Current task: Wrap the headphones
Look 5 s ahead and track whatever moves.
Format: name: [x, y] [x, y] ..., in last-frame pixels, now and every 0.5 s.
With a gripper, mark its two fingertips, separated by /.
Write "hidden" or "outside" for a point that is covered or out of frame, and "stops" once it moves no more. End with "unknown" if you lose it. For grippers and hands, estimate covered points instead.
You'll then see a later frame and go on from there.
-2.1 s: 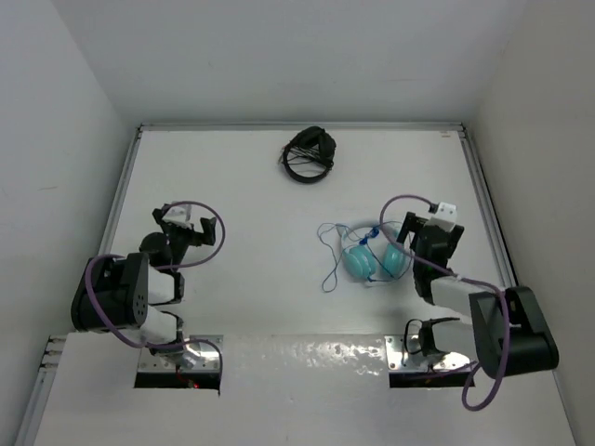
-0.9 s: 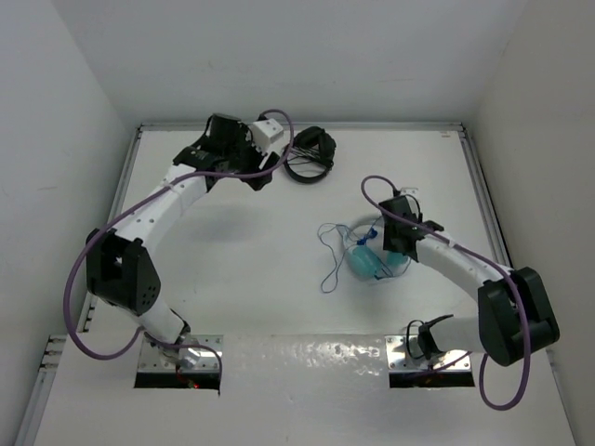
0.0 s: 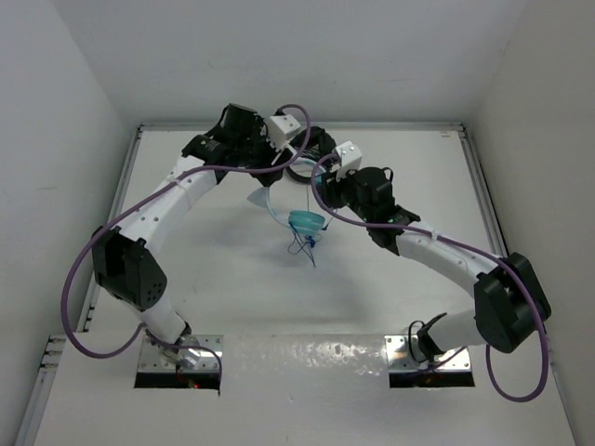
teal cat-ear headphones with blue cable: [292, 196] [280, 193] [272, 192] [273, 193] [272, 190] [272, 196] [271, 187] [271, 153] [266, 165] [258, 191] [262, 181]
robot's left gripper: [269, 161]/[282, 177] [266, 169]/[269, 172] [255, 161]/[259, 165] [259, 165]/[262, 168] [254, 164]/[258, 168] [251, 173]/[255, 176] [245, 167]/[249, 170] [237, 146]/[241, 146] [227, 153]/[231, 154] [234, 171]/[238, 174] [236, 158]/[240, 161]
robot's right gripper: [317, 185]/[330, 178] [303, 191]/[329, 171] [316, 195]/[338, 176] [312, 206]/[326, 193] [323, 198]/[323, 198] [300, 209]/[301, 209] [294, 201]/[315, 177] [265, 223]/[291, 199] [269, 196]/[270, 196] [302, 170]/[303, 169] [291, 188]/[292, 187]

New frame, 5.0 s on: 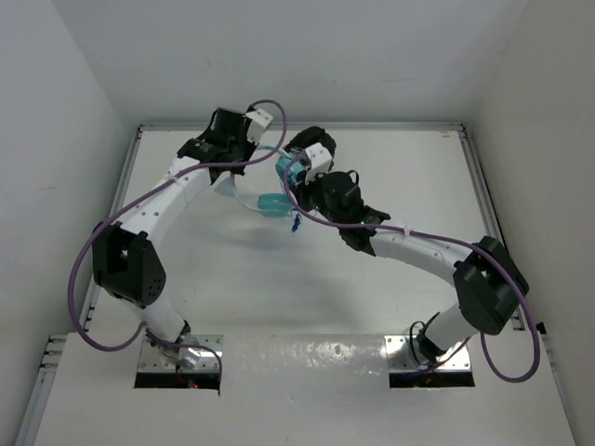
teal cat-ear headphones with blue cable: [262, 181] [248, 167] [249, 189] [259, 193] [260, 194] [261, 207] [268, 209] [267, 211] [236, 202] [228, 174] [235, 139]
robot's left gripper: [237, 160]/[240, 162] [218, 149]/[223, 151] [230, 160]/[233, 163] [243, 165]/[246, 169] [240, 165]/[243, 168] [245, 179]/[248, 183] [248, 182]/[251, 185] [251, 185]/[254, 189] [194, 182]/[198, 184] [196, 157]/[200, 159] [209, 146]/[213, 147]
robot's right gripper: [291, 185]/[291, 185] [336, 202]/[337, 202] [339, 206]/[352, 200] [296, 242]/[313, 217] [306, 224]/[306, 223] [282, 198]/[282, 197] [267, 163]/[267, 162] [286, 134]/[287, 133] [421, 77]/[423, 77] [386, 119]/[387, 118] [325, 222]/[344, 204]

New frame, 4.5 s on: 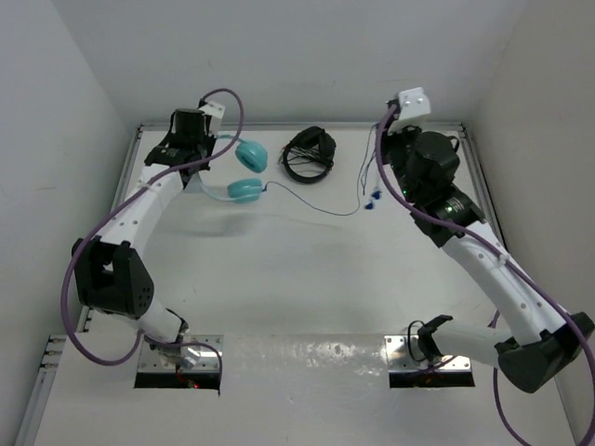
teal cat-ear headphones with blue cable: [230, 170] [235, 136] [237, 109] [238, 107] [254, 139] [252, 169] [262, 207] [270, 220] [274, 222] stops
robot's left gripper: [197, 155]/[202, 157] [209, 143]/[213, 144] [193, 83]/[199, 84] [199, 95]/[205, 96] [228, 137]/[232, 137] [225, 170]/[229, 170] [234, 191]/[238, 194] [246, 198]/[249, 201] [256, 207]/[259, 210] [259, 205]/[262, 208] [258, 189]/[260, 193]
robot's right gripper: [378, 124]/[379, 124] [324, 224]/[345, 204] [301, 197]/[325, 174] [308, 171]/[310, 171] [264, 233]/[265, 233] [237, 255]/[237, 254] [270, 233]/[270, 232] [306, 180]/[307, 179] [311, 170]/[312, 169] [313, 171]/[314, 171] [304, 175]/[305, 174]

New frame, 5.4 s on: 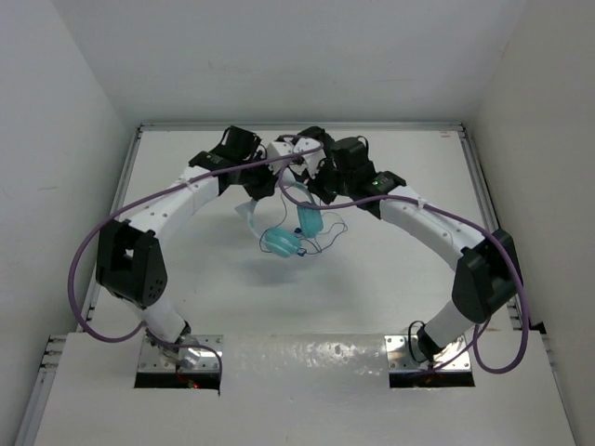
teal cat-ear headphones with blue cable: [283, 218] [281, 202] [276, 191] [279, 200] [274, 173] [275, 127] [245, 99] [208, 88] [218, 133] [260, 191] [276, 179]
robot's left gripper: [268, 187]/[270, 191] [265, 185]/[268, 188] [253, 175]/[257, 177] [258, 188]/[261, 190] [251, 152]/[255, 154] [245, 114]/[249, 115] [222, 105]/[226, 104] [180, 105]/[183, 103] [174, 132]/[178, 130] [234, 172]/[238, 174] [251, 163]/[255, 165]
robot's right gripper: [312, 187]/[312, 186] [306, 176]/[306, 175] [313, 187]/[314, 186] [338, 156]/[339, 156] [343, 175]/[351, 170] [305, 179]/[324, 168] [312, 200]/[313, 200] [278, 235]/[278, 235] [275, 242]/[275, 241] [309, 149]/[310, 148] [351, 146]/[352, 146]

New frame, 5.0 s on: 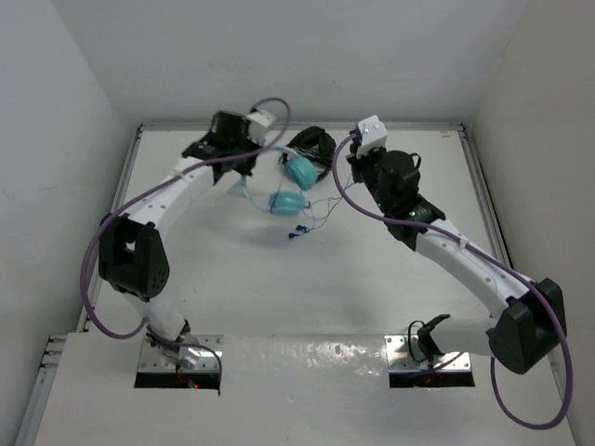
teal cat-ear headphones with blue cable: [277, 180] [261, 143] [255, 150] [268, 196] [266, 202] [274, 203] [290, 199] [290, 167] [281, 128] [267, 99] [231, 74]
robot's left gripper: [251, 163]/[255, 165] [231, 136]/[235, 137] [221, 138]/[225, 138] [246, 182]/[250, 183] [244, 178]/[248, 181] [257, 184]/[260, 187] [272, 174]/[275, 178] [270, 143]/[274, 145] [256, 111]/[260, 113] [250, 90]/[254, 91] [199, 82]/[203, 81]
robot's right gripper: [351, 147]/[352, 146] [316, 209]/[317, 208] [234, 247]/[234, 246] [231, 205]/[231, 204] [282, 162]/[282, 161] [329, 126]/[329, 126] [335, 154]/[336, 154] [312, 190]/[324, 178] [305, 206]/[322, 188] [293, 192]/[298, 188] [274, 247]/[275, 247]

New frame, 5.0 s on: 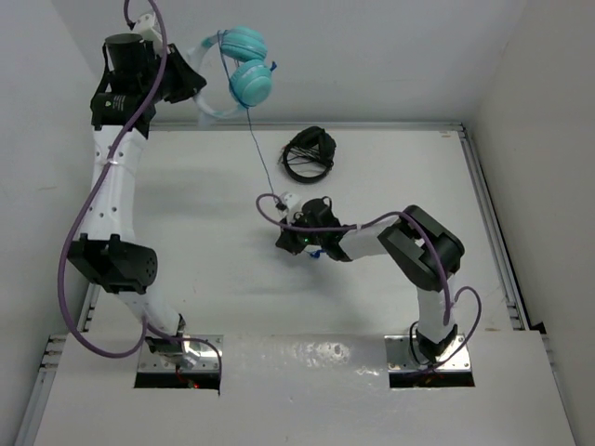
teal cat-ear headphones with blue cable: [232, 73] [208, 102] [226, 163] [263, 195] [280, 183] [292, 168] [292, 159] stops
robot's left gripper: [201, 81]/[205, 80] [166, 107]/[171, 106] [198, 152]/[202, 154] [240, 173]/[243, 176] [266, 181]/[269, 184] [272, 147]/[275, 149] stops
robot's right gripper: [277, 243]/[277, 243] [258, 251]/[259, 251] [269, 214]/[269, 214] [334, 132]/[335, 131] [356, 124]/[357, 123] [317, 180]/[318, 180] [300, 203]/[301, 202] [293, 194]/[301, 189] [290, 190]/[306, 180] [296, 194]/[306, 188] [294, 195]/[316, 183]

